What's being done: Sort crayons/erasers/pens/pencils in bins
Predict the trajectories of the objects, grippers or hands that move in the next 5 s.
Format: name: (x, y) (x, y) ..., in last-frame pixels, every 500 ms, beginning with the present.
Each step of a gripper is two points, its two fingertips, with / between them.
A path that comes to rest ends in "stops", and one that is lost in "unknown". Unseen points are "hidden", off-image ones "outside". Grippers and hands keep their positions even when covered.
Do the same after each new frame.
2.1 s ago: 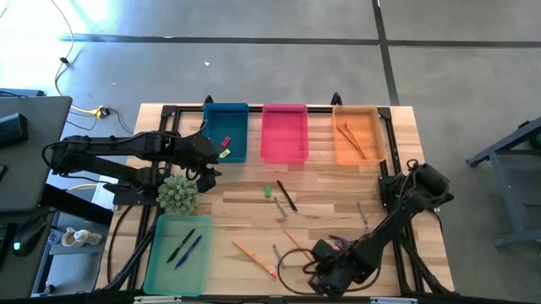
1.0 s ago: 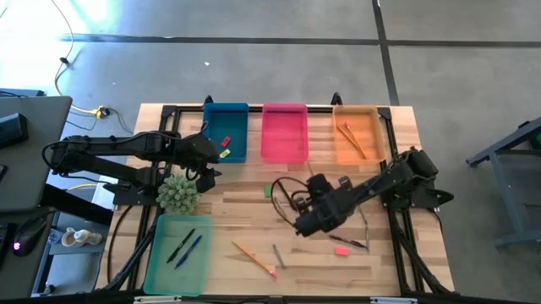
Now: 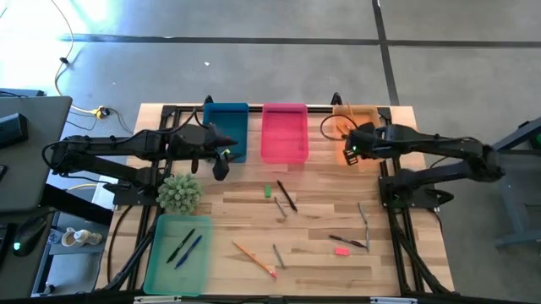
orange pencil: (357, 127) (362, 133) (363, 136) stops
robot's left gripper: (239, 144)/(242, 154) (238, 140)/(243, 151) (238, 141)/(243, 150) (237, 141)/(242, 151) (236, 144)/(241, 154) (240, 149)/(246, 158) (245, 137)/(251, 145) (247, 136)/(256, 142) (255, 160)/(263, 167) (256, 174)/(266, 179) (257, 184)/(267, 187)
robot's right gripper: (363, 148)/(363, 148) (368, 147)/(368, 147) (371, 152)/(372, 152) (371, 154)/(372, 154) (368, 156)/(374, 152) (358, 139)/(364, 136) (352, 122)/(358, 119) stops

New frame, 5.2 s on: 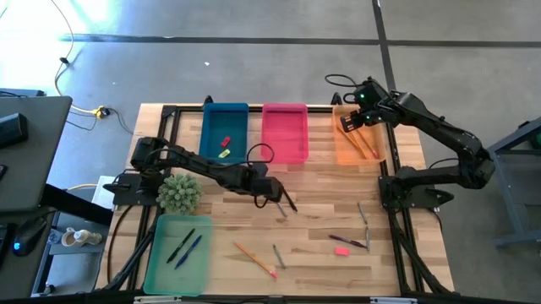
robot's left gripper: (260, 185)/(271, 188) (262, 186)/(272, 189) (259, 187)/(268, 191) (258, 190)/(263, 194) (257, 195)/(263, 198) (256, 196)/(261, 200) (256, 200)/(260, 202) (252, 200)/(258, 204) (242, 197)/(247, 201) (244, 197)/(248, 202) (244, 193)/(248, 199)

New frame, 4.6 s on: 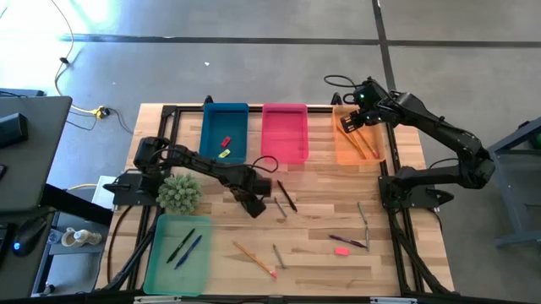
robot's left gripper: (244, 198)/(248, 202) (246, 190)/(249, 196) (246, 186)/(248, 193) (242, 191)/(238, 203) (248, 201)/(240, 209) (249, 199)/(240, 206) (249, 201)/(240, 206) (245, 205)/(243, 207) (245, 205)/(244, 207) (249, 195)/(248, 198) (234, 155)/(235, 157)
robot's right gripper: (352, 119)/(358, 117) (352, 120)/(358, 117) (351, 121)/(358, 118) (351, 121)/(357, 118) (351, 121)/(357, 119) (348, 123)/(355, 121) (344, 128)/(351, 125) (336, 139)/(343, 135) (334, 145)/(340, 141) stops

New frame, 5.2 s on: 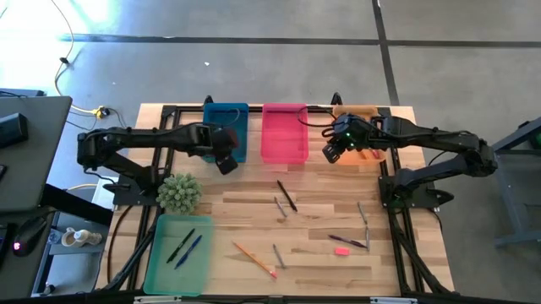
robot's left gripper: (226, 148)/(227, 150) (224, 136)/(226, 138) (222, 135)/(224, 137) (221, 134)/(227, 140) (220, 127)/(225, 135) (219, 129)/(224, 137) (224, 139)/(229, 148) (225, 158)/(230, 167) (231, 183)/(235, 192) (230, 207)/(234, 218) (230, 215)/(232, 226)
robot's right gripper: (327, 142)/(333, 138) (314, 130)/(320, 128) (292, 144)/(298, 141) (284, 146)/(289, 143) (289, 143)/(294, 138) (312, 167)/(318, 162) (327, 205)/(330, 198) (341, 225)/(344, 218) (348, 239)/(350, 231) (351, 243)/(353, 234) (351, 244)/(352, 234)

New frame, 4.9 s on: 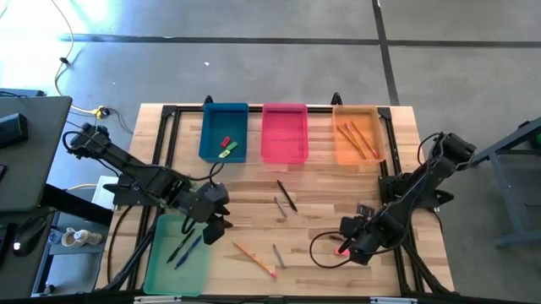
dark purple pen: (348, 241) (348, 241) (348, 241) (348, 241) (348, 241) (343, 239) (331, 238) (312, 231) (295, 221) (282, 213) (275, 209)
robot's left gripper: (230, 215)/(232, 226) (230, 214)/(233, 225) (230, 214)/(233, 225) (229, 213)/(232, 224) (223, 217)/(225, 228) (223, 214)/(223, 227) (228, 210)/(228, 222) (246, 218)/(243, 230) (260, 210)/(257, 222) (268, 200)/(265, 213) (272, 189)/(270, 201)
robot's right gripper: (351, 243)/(353, 233) (351, 246)/(352, 237) (354, 249)/(356, 240) (355, 241)/(356, 239) (353, 241)/(354, 240) (345, 243)/(346, 242) (332, 244)/(332, 243) (312, 236)/(313, 235) (294, 218)/(295, 217) (277, 209)/(277, 208) (271, 204)/(271, 203)

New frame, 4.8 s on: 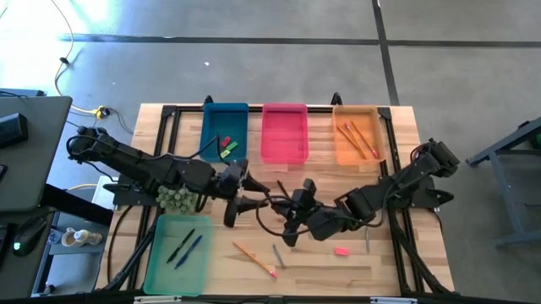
dark purple pen: (278, 212) (271, 204) (264, 197) (260, 193) hidden hidden hidden hidden hidden (191, 242) (191, 242)
robot's left gripper: (271, 192)/(269, 205) (271, 191)/(270, 198) (271, 194)/(271, 196) (261, 200)/(261, 201) (221, 217)/(221, 218) (195, 232)/(195, 233) (188, 234)/(188, 235) (189, 233)/(192, 236) (189, 233)/(194, 239) (216, 204)/(220, 210) (237, 163)/(240, 169)
robot's right gripper: (273, 206)/(273, 204) (270, 203)/(271, 201) (269, 204)/(270, 203) (272, 207)/(277, 197) (277, 197)/(282, 188) (277, 193)/(281, 183) (280, 194)/(284, 185) (283, 194)/(287, 185) (284, 194)/(289, 184) (294, 191)/(299, 182) (306, 175)/(312, 167)

